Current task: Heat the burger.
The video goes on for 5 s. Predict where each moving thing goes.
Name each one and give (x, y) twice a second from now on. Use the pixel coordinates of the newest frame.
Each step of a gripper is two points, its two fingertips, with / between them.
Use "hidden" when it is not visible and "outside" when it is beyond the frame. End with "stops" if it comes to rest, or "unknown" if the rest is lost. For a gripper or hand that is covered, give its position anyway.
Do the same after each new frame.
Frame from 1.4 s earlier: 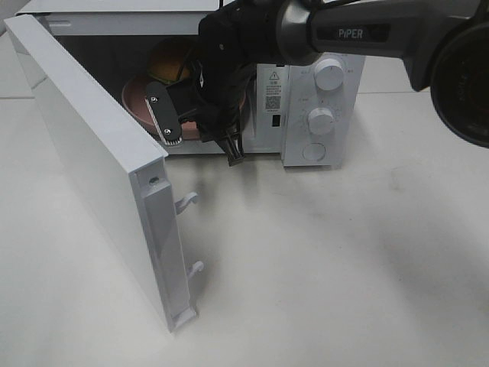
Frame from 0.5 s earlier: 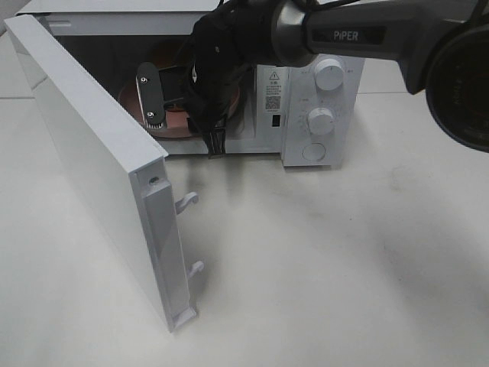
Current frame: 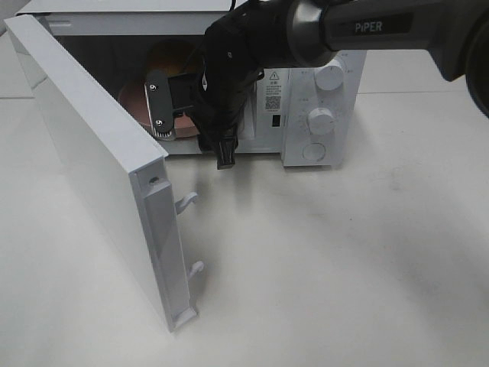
right gripper: (198, 96)/(200, 145) (218, 101)/(220, 153) (238, 106)/(240, 161) (263, 116)/(262, 175) (293, 134)/(288, 196) (332, 162)/(340, 215) (376, 197)/(411, 232) (419, 232)/(481, 248) outside outside outside

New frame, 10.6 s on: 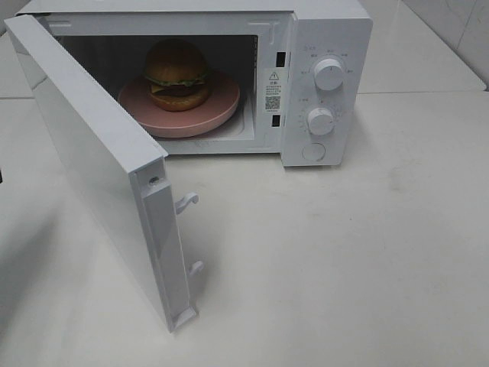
white microwave door: (101, 162) (101, 162) (139, 132) (159, 102) (160, 99) (160, 95) stops
left gripper: outside (13, 125)/(8, 120) (84, 119)/(79, 113) (147, 111)/(141, 106) (193, 90)/(185, 86) (223, 87)/(215, 84) (246, 77)/(239, 74) (245, 75)/(238, 72) (247, 114)/(240, 113) (264, 195)/(257, 195) (193, 251)/(174, 251)

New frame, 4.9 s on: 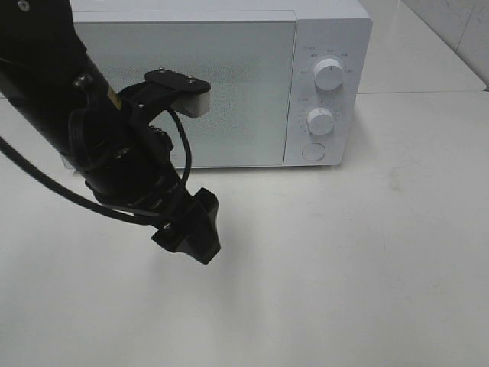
left gripper: (212, 258)/(204, 261) (117, 219)/(55, 210) (20, 195)/(5, 185) outside outside outside outside outside outside outside outside

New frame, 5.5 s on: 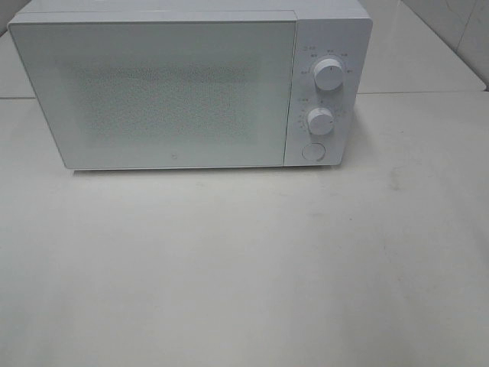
right gripper: outside (481, 66)/(487, 61) (443, 57)/(487, 50) (410, 79)/(459, 76) (377, 101)/(429, 101) (341, 135)/(395, 137) (317, 135)/(368, 136) (304, 127)/(354, 127) (297, 117)/(346, 118) (293, 117)/(342, 118) (294, 120)/(343, 120)

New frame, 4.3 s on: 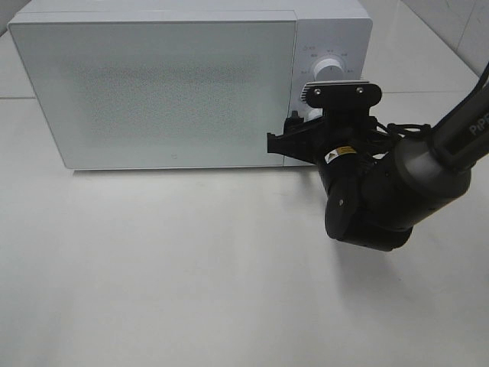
right gripper: (293, 116)/(342, 117) (294, 119)/(342, 119) (293, 120)/(342, 120) (299, 118)/(338, 119) (306, 116)/(334, 120) (310, 111)/(330, 128) (318, 108)/(321, 134) (321, 107)/(317, 135) (321, 107)/(316, 135) (321, 107)/(316, 135) (317, 102)/(311, 143)

